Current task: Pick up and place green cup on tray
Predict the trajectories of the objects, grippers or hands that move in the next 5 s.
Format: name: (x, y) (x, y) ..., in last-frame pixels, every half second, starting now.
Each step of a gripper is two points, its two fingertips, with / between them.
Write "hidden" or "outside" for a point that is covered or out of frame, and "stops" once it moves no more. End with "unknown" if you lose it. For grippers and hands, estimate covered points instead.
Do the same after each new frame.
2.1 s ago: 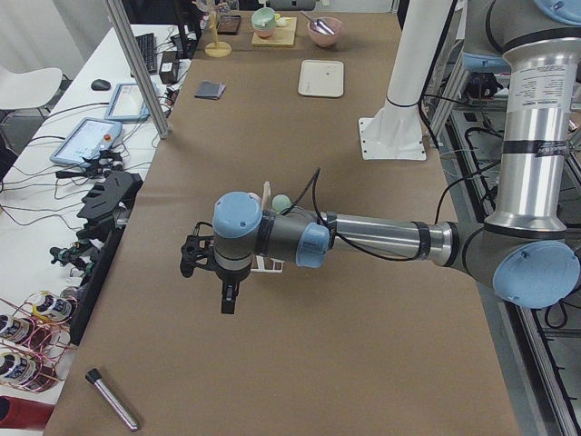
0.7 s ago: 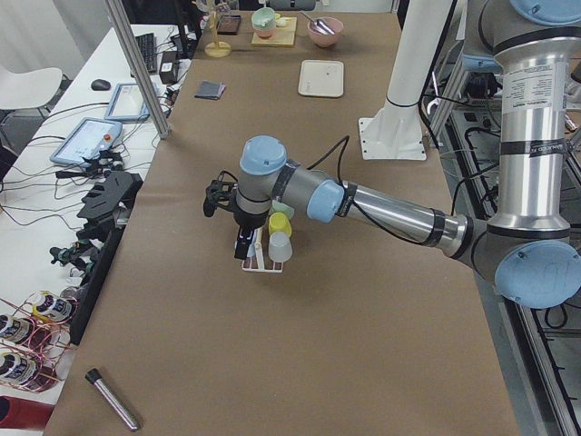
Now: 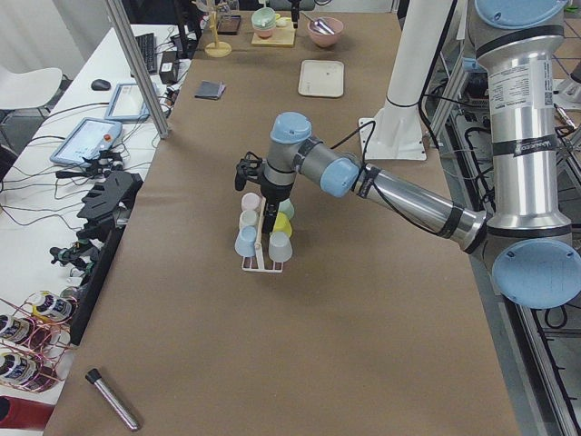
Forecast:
robot's left gripper: (265, 233)/(270, 209) (273, 223)/(277, 202) (276, 213)/(282, 194) (291, 205)/(298, 187) (304, 201)/(313, 184) (312, 200)/(322, 185) (320, 202)/(332, 189) (324, 203)/(338, 196) (315, 197)/(332, 200) (306, 194)/(322, 209) (303, 186)/(316, 208)
robot's right gripper: (296, 28)/(298, 20) (299, 34)/(300, 25) (298, 43)/(299, 34) (301, 51)/(303, 43) (312, 52)/(313, 44) (316, 55)/(318, 47) (318, 59)/(319, 51) (319, 62)/(320, 55) (319, 63)/(320, 58) stops

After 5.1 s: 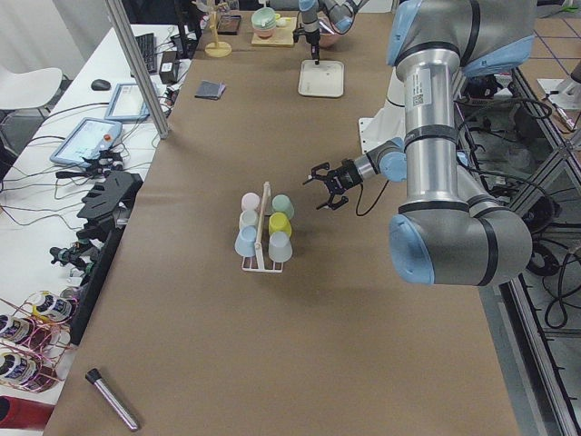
cream tray: (321, 78) (321, 78) (321, 78) (321, 78) (320, 79) (320, 80) (316, 80) (307, 78) (298, 79) (291, 89) (284, 99)
robot's left gripper: (303, 185)/(316, 208) (302, 187)/(313, 210) (301, 196)/(311, 218) (301, 197)/(310, 220) (299, 193)/(308, 216) (296, 195)/(304, 218) (291, 197)/(299, 220) (286, 199)/(294, 221) (284, 201)/(292, 224) (283, 200)/(291, 222) (281, 196)/(289, 219)
robot's right gripper: (318, 64)/(319, 61) (318, 64)/(318, 62) (318, 64)/(318, 62) (318, 63)/(318, 62) (318, 63)/(318, 62) (318, 62)/(318, 62) (315, 60)/(315, 60) (306, 56)/(306, 56) (297, 54)/(297, 53) (287, 63)/(287, 62) (281, 81)/(281, 81)

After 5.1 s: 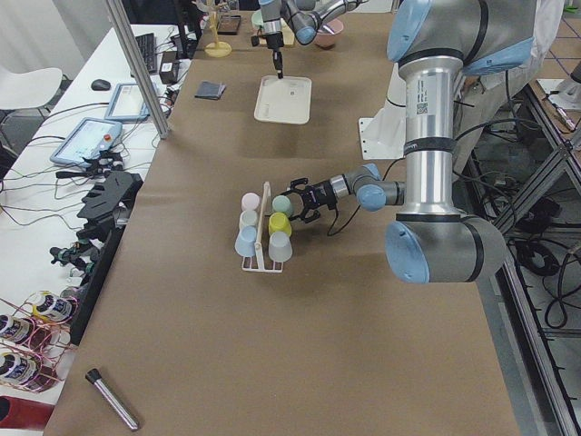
green cup: (283, 207) (283, 207) (282, 206) (282, 204) (281, 201) (281, 199) (281, 196) (282, 185) (284, 173) (285, 161) (286, 163)
cream tray: (283, 100) (279, 119) (278, 134) (280, 141) (281, 148) stops
robot's left gripper: (281, 197)/(288, 219) (278, 200)/(286, 223) (278, 200)/(285, 222) (277, 201)/(283, 219) (277, 196)/(283, 213) (277, 192)/(283, 210) (278, 189)/(283, 207) (278, 182)/(284, 201) (279, 167)/(285, 186) (281, 152)/(286, 169) (281, 153)/(288, 162)
robot's right gripper: (280, 83)/(280, 83) (275, 100)/(275, 100) (275, 112)/(275, 112) (278, 116)/(278, 116) (277, 116)/(277, 115) (266, 100)/(269, 95) (267, 71)/(270, 67) (269, 55)/(270, 51) (268, 33)/(269, 29) (271, 25)/(271, 20) (274, 19)/(275, 15)

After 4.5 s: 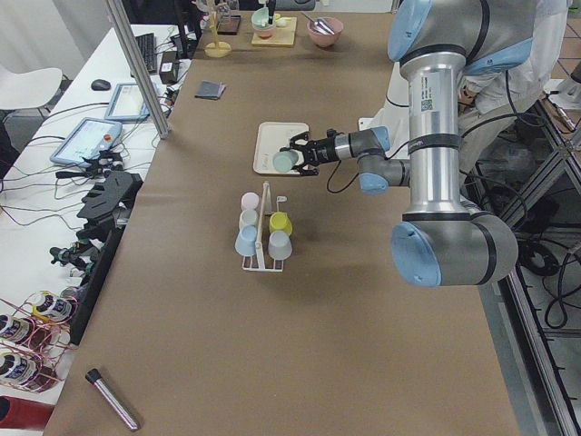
green cup: (285, 161) (286, 163) (287, 153) (288, 143) (283, 142) (278, 142) (274, 142) stops
robot's left gripper: (281, 152)/(286, 168) (281, 153)/(288, 162) (284, 153)/(291, 148) (282, 141)/(287, 132) (276, 131)/(280, 121) (274, 138)/(278, 128) (271, 144)/(276, 133) stops
robot's right gripper: (271, 25)/(272, 20) (274, 19)/(275, 15) (281, 16)/(283, 10) (289, 15)/(291, 9) (293, 15)/(294, 7) (293, 11)/(293, 3) stops

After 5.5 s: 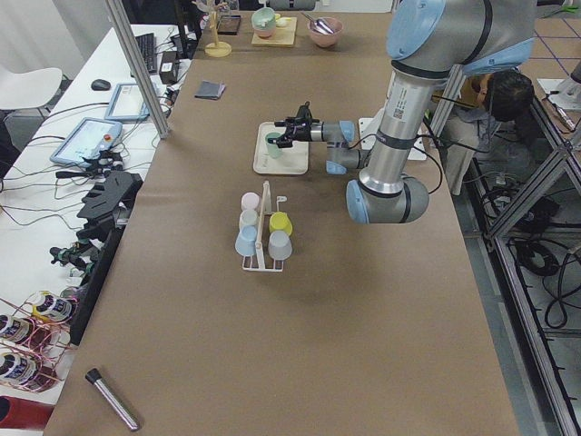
robot's left gripper: (269, 140)/(275, 125) (264, 127)/(273, 112) (248, 122)/(261, 106) (200, 146)/(216, 128) (170, 248)/(179, 216) (185, 310)/(186, 274) (201, 313)/(201, 281) (199, 303)/(200, 271) (204, 293)/(202, 261) (207, 296)/(203, 263) (209, 291)/(204, 259)

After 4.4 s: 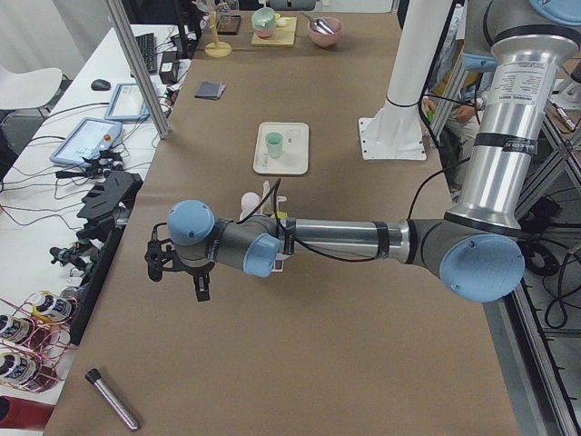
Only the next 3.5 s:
robot's left gripper: (207, 294)/(203, 262) (208, 294)/(204, 262) (208, 285)/(204, 253) (215, 289)/(213, 256) (241, 296)/(237, 263) stops

